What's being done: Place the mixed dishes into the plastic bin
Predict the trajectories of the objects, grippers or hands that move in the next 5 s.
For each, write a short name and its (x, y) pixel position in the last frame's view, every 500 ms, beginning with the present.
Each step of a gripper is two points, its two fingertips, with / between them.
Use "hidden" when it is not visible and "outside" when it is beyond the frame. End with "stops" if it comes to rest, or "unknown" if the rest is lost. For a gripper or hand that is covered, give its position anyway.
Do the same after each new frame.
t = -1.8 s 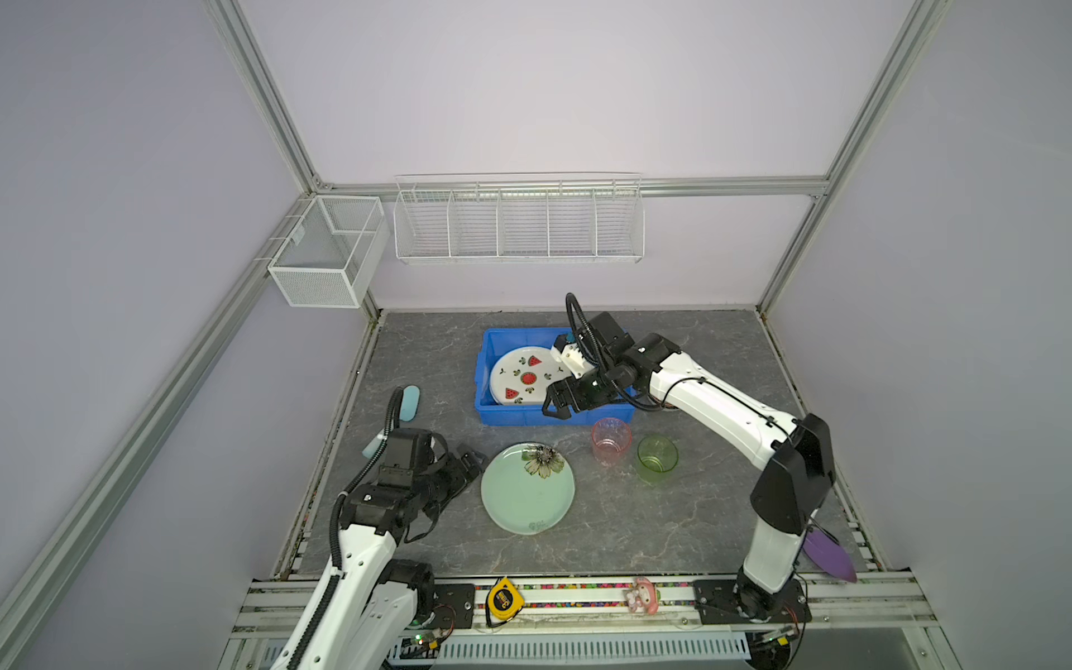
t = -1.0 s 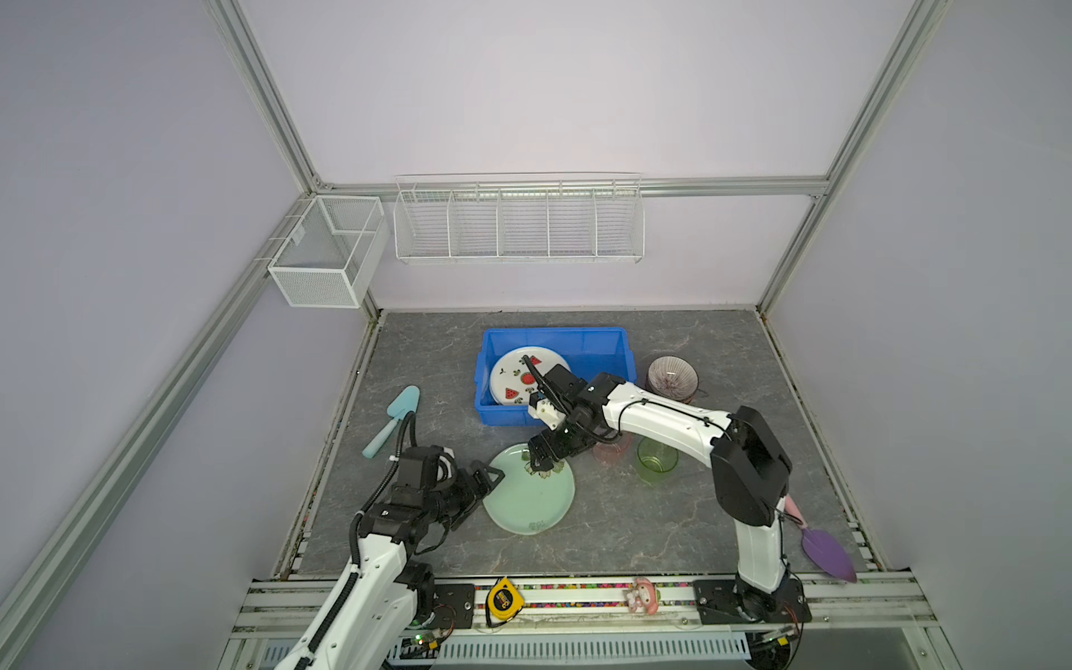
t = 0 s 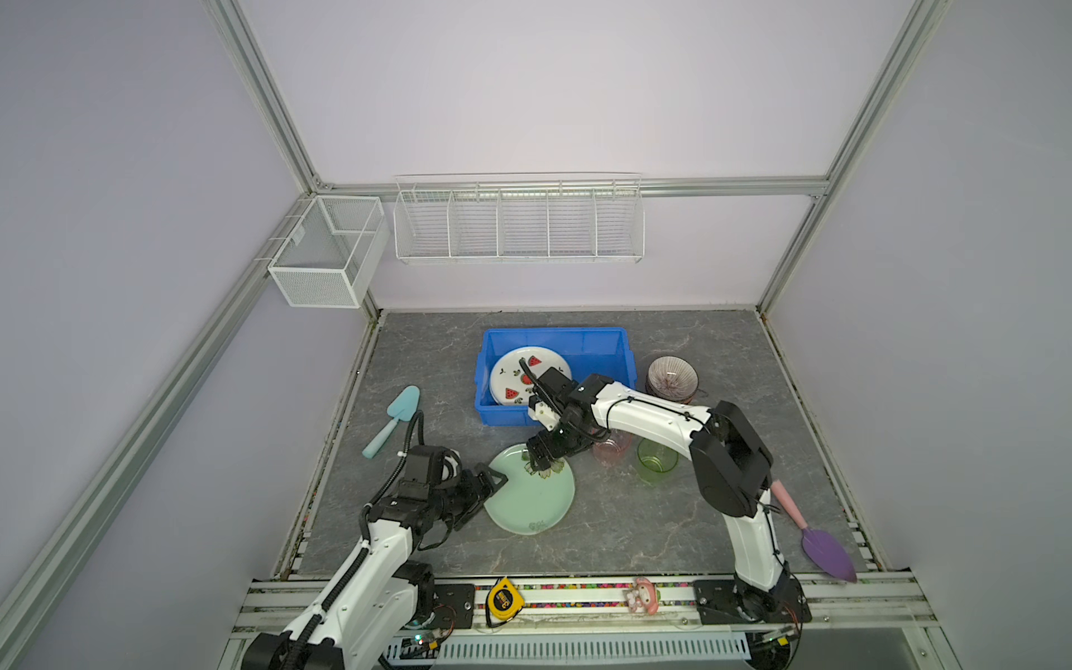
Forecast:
green flower plate: (528, 487) (528, 487) (528, 491) (529, 489) (530, 482) (534, 467) (544, 430) (551, 400) (551, 392) stops
robot's left gripper: (482, 505)/(505, 480) (487, 500)/(508, 476) (492, 502)/(510, 481) (498, 497)/(506, 487) (501, 492)/(502, 490) (501, 486)/(503, 484) (511, 433)/(512, 432) (518, 404)/(519, 403) (518, 397)/(519, 396) (517, 397)/(518, 396) (508, 392)/(525, 378)
robot's right gripper: (534, 468)/(565, 453) (533, 473)/(564, 459) (531, 472)/(562, 460) (530, 472)/(561, 461) (531, 466)/(562, 454) (532, 428)/(564, 421) (566, 385)/(591, 388) (586, 390)/(601, 397) (585, 382)/(591, 386) stops

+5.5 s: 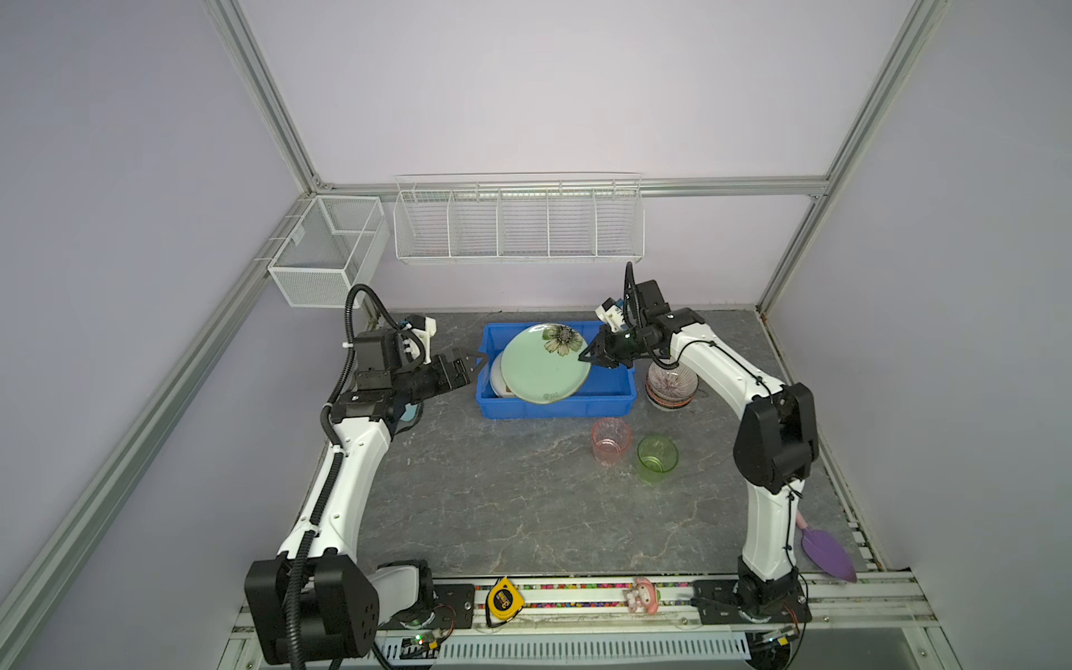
robot's left gripper: (456, 370)/(485, 358) (445, 368)/(477, 355) (447, 367)/(479, 355) (449, 370)/(480, 357) (449, 373)/(480, 359) (452, 374)/(485, 361) (483, 375)/(518, 367) (514, 376)/(551, 372) (538, 361)/(576, 356) (605, 347)/(646, 348) (628, 361)/(667, 358)
robot's right gripper: (580, 358)/(582, 359) (573, 355)/(575, 356) (560, 364)/(562, 365) (554, 362)/(564, 368) (562, 360)/(576, 364) (579, 350)/(602, 353) (613, 366)/(647, 368) (663, 379)/(703, 382) (683, 376)/(728, 385) (695, 373)/(737, 387) (700, 374)/(742, 387)

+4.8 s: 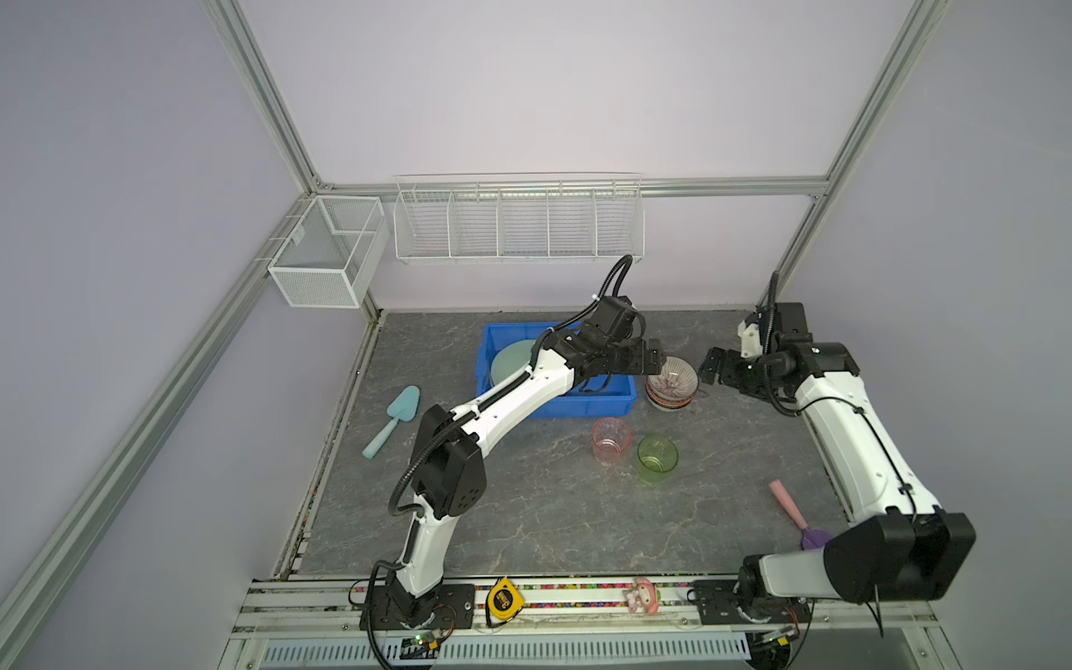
robot's left gripper: (623, 359)/(665, 359) (629, 368)/(665, 362) (623, 375)/(659, 368) (600, 364)/(636, 355) (589, 366)/(624, 356) (586, 368)/(621, 358) (583, 373)/(618, 363) (578, 372)/(612, 361) (577, 372)/(611, 361) (596, 368)/(630, 359) (627, 372)/(659, 365)
robot's right gripper: (700, 372)/(743, 386) (700, 374)/(741, 388) (691, 368)/(719, 378) (678, 363)/(705, 369) (674, 370)/(701, 372) (681, 375)/(709, 373) (685, 369)/(713, 366) (679, 366)/(698, 365) (676, 368)/(694, 368) (675, 371)/(695, 371) (675, 375)/(697, 377)

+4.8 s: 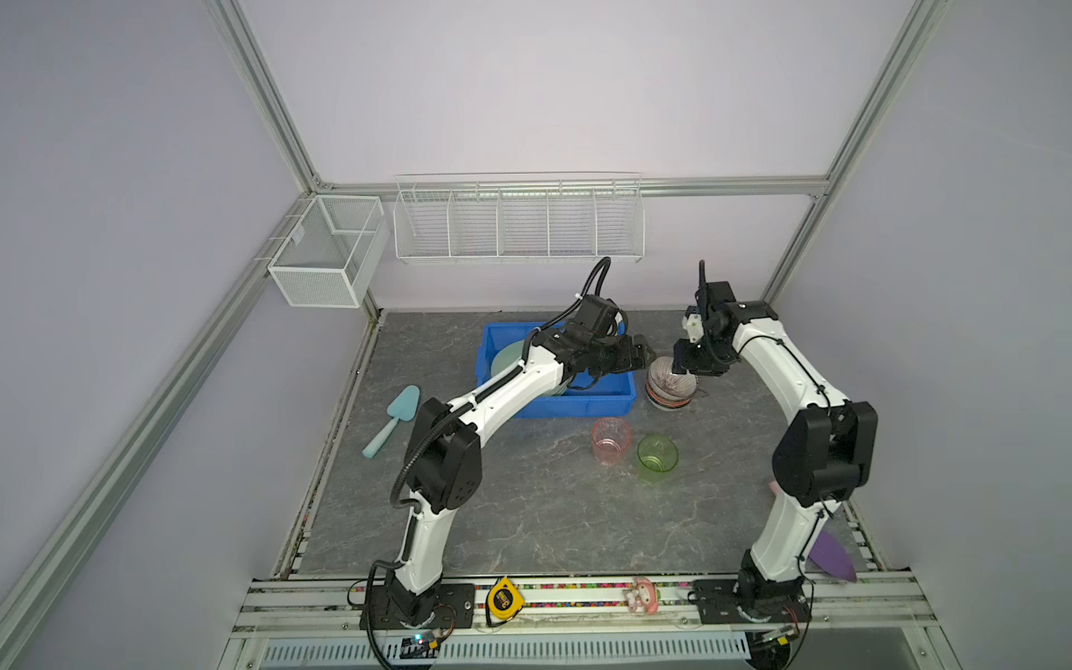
robot's left gripper: (621, 365)/(655, 358) (638, 369)/(665, 365) (634, 371)/(658, 368) (641, 375)/(662, 373) (645, 379)/(663, 377) (646, 378)/(659, 377) (652, 381)/(654, 380) stops
robot's right gripper: (673, 371)/(695, 373) (687, 378)/(709, 382) (693, 375)/(715, 381) (690, 378)/(711, 385) (686, 377)/(708, 383) stops

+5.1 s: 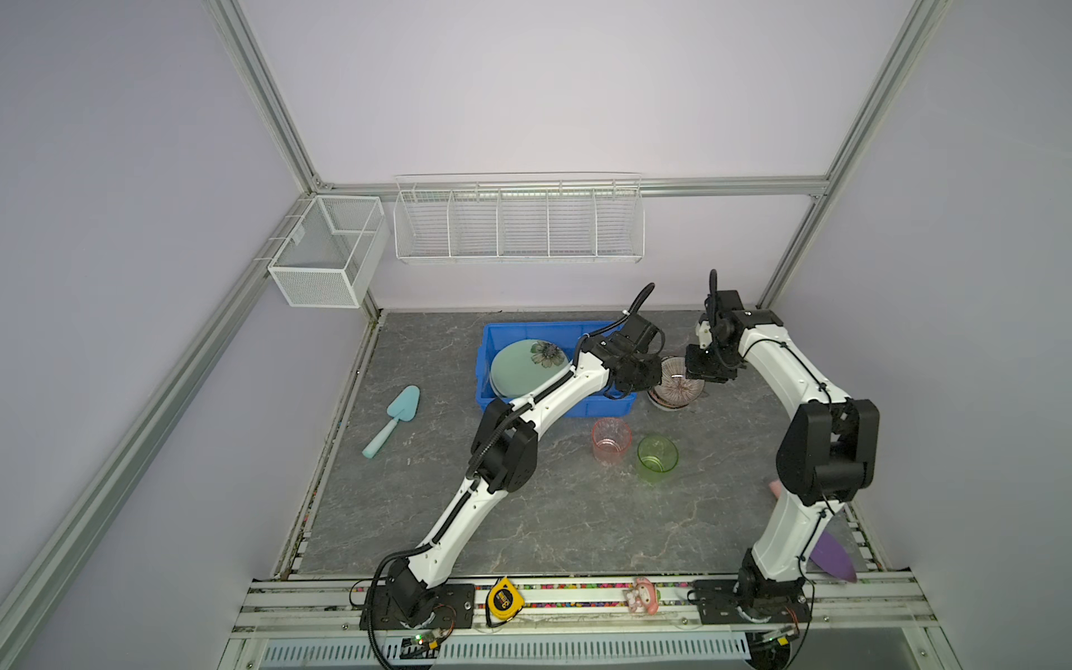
pink patterned bowl: (678, 380) (672, 377) (672, 377) (661, 369) (651, 361) (637, 355) (630, 355) (624, 355) (618, 355) (611, 354) (598, 352)
robot's left gripper: (658, 384)/(659, 384) (652, 383)/(670, 380) (647, 377)/(675, 372) (639, 373)/(668, 369) (628, 363)/(658, 359) (603, 366)/(623, 364) (592, 361)/(608, 360) (594, 362)/(603, 361) (594, 361)/(600, 361) (592, 361)/(594, 361) (579, 356)/(580, 356)
robot's right gripper: (687, 377)/(702, 379) (694, 377)/(699, 377) (697, 377)/(699, 377) (700, 368)/(703, 368) (686, 360)/(688, 360) (654, 351)/(657, 351) (640, 354)/(643, 354) (640, 352)/(642, 352) (640, 352)/(642, 352) (634, 354)/(640, 354) (632, 342)/(655, 345)

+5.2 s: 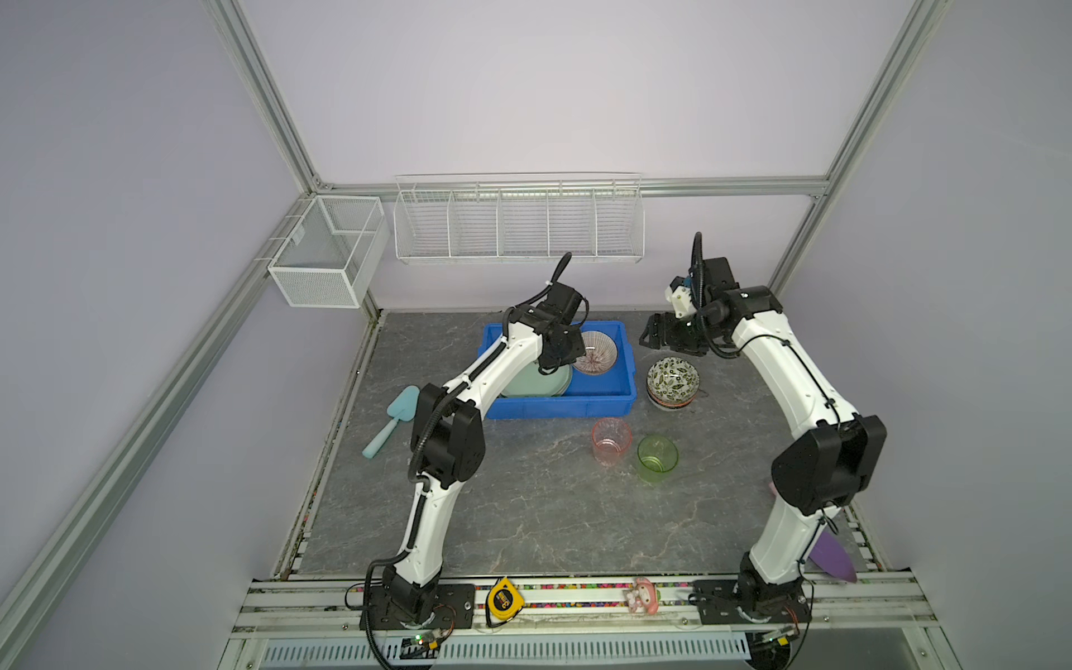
robot's left gripper: (573, 358)/(574, 357) (583, 347)/(584, 347) (582, 352)/(583, 351) (580, 357)/(581, 356) (580, 359)/(582, 358) (578, 359)/(591, 351) (573, 348)/(605, 331) (563, 332)/(600, 316) (532, 354)/(574, 345) (516, 360)/(556, 352) (516, 363)/(556, 355)
robot's right gripper: (641, 342)/(670, 347) (662, 346)/(696, 353) (668, 353)/(701, 361) (668, 354)/(701, 363) (667, 353)/(699, 362) (669, 354)/(702, 363) (675, 363)/(711, 371) (681, 367)/(721, 375) (680, 374)/(720, 382) (673, 383)/(702, 390) (680, 383)/(700, 388)

